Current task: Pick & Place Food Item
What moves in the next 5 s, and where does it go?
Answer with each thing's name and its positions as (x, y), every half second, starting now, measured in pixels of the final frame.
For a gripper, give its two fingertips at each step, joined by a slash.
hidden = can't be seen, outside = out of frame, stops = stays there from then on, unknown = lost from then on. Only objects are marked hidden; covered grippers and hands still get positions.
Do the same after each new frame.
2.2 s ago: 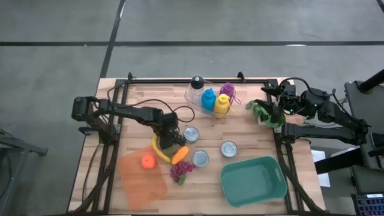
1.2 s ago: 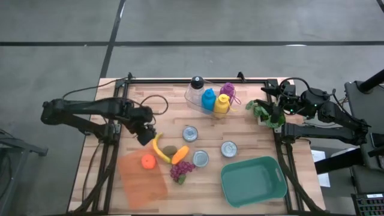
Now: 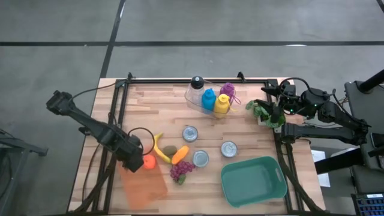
black grape bunch: (131, 166) (134, 170) (135, 171) (135, 172) (135, 173) stops
robot's left gripper: (127, 159)/(133, 165) (129, 165)/(135, 170) (130, 166)/(136, 170) (128, 165)/(138, 171) (131, 164)/(140, 171) (147, 151)/(155, 159) (153, 138)/(162, 148) (143, 134)/(155, 137) (148, 143)/(160, 141) (147, 148)/(159, 143) (149, 150)/(161, 147)

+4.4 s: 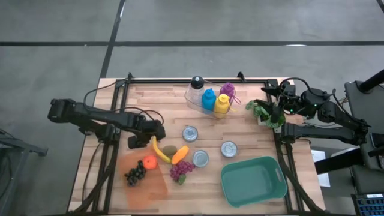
yellow banana: (160, 149) (158, 150) (157, 151) (156, 150) (156, 146) (147, 150) (140, 169) (140, 181) (143, 183) stops
robot's left gripper: (147, 146)/(159, 141) (150, 150)/(162, 147) (151, 150)/(157, 148) (154, 148)/(157, 148) (154, 142)/(156, 141) (144, 141)/(147, 140) (136, 162)/(139, 161) (136, 171)/(139, 171) (139, 172)/(143, 173) (142, 174)/(145, 175) (141, 174)/(147, 176)

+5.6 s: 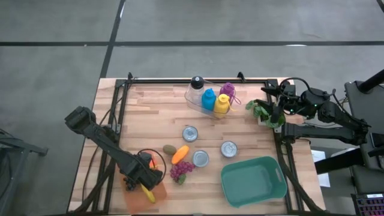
robot's left gripper: (142, 174)/(148, 176) (143, 174)/(148, 176) (142, 176)/(149, 178) (142, 176)/(151, 179) (150, 162)/(157, 167) (160, 146)/(166, 152) (166, 143)/(169, 152) (169, 145)/(170, 155) (170, 141)/(171, 150) (168, 144)/(170, 153) (169, 146)/(170, 152)

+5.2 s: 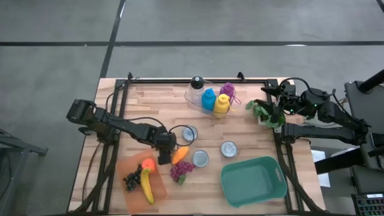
robot's left gripper: (169, 146)/(170, 152) (167, 142)/(169, 149) (160, 152)/(163, 158) (145, 173)/(151, 178) (138, 184)/(144, 189) (136, 191)/(142, 196) (137, 194)/(143, 199) (136, 193)/(145, 200) (136, 192)/(145, 200) (140, 183)/(148, 191) (156, 164)/(164, 173)

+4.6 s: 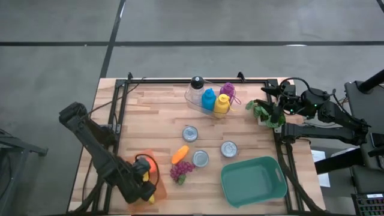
yellow-orange mango: (180, 155) (180, 155) (180, 155) (180, 155) (180, 155) (179, 154) (178, 154) (179, 155) (175, 154) (157, 152) (144, 153)
robot's left gripper: (142, 180)/(151, 188) (160, 160)/(168, 168) (170, 141)/(180, 148) (175, 136)/(186, 142) (176, 145)/(187, 153) (175, 148)/(185, 156) (174, 151)/(183, 159) (177, 154)/(182, 157) (176, 152)/(181, 156) (158, 148)/(164, 150) (138, 156)/(146, 159)

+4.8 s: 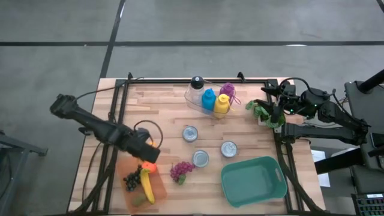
yellow-orange mango: (147, 151) (140, 157) (132, 162) stops
robot's left gripper: (145, 152)/(152, 155) (132, 159)/(139, 161) (131, 164)/(138, 166) (131, 166)/(138, 168) (129, 165)/(141, 168) (125, 167)/(138, 171) (126, 158)/(139, 162) (139, 154)/(150, 160) (166, 153)/(176, 164) (174, 159)/(183, 170) (176, 162)/(184, 173)

